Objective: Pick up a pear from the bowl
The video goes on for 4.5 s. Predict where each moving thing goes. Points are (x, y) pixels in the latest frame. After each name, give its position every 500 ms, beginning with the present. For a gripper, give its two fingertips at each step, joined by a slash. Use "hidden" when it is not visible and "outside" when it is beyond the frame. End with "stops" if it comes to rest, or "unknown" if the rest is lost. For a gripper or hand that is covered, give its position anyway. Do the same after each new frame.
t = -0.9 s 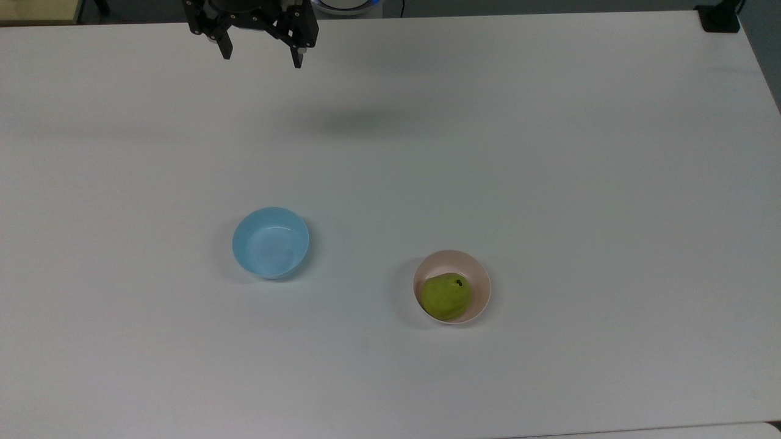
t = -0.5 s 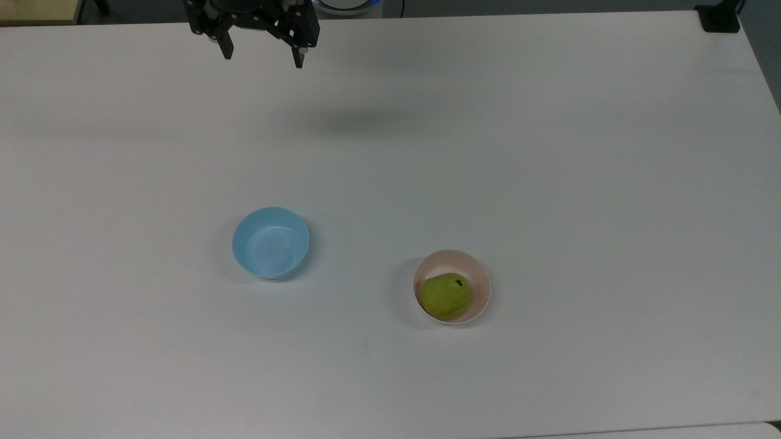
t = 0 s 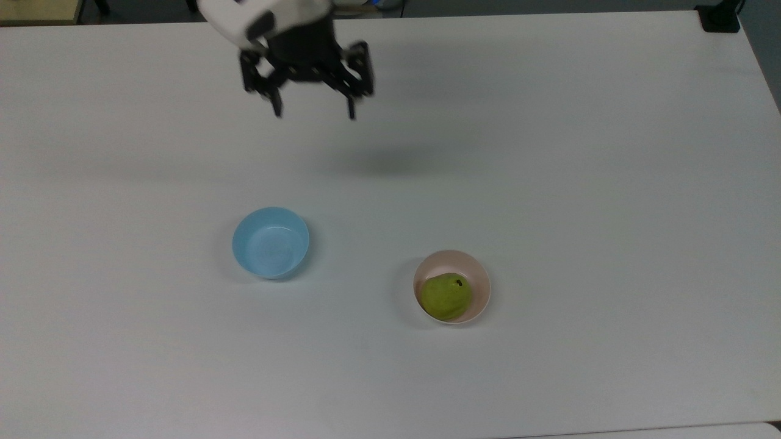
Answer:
green pear: (445, 296) (445, 296) (445, 296) (445, 296) (446, 296) (452, 290) (401, 229) (350, 175) (331, 172) (325, 167)
gripper: (276, 108)/(343, 111) (383, 211)/(449, 207) (431, 270)/(490, 265) (423, 292)/(474, 289) (426, 296)/(469, 292) (432, 293)/(477, 288) (392, 238)/(440, 233) (326, 174)/(369, 165) (310, 172)/(350, 162) (299, 166)/(349, 153)

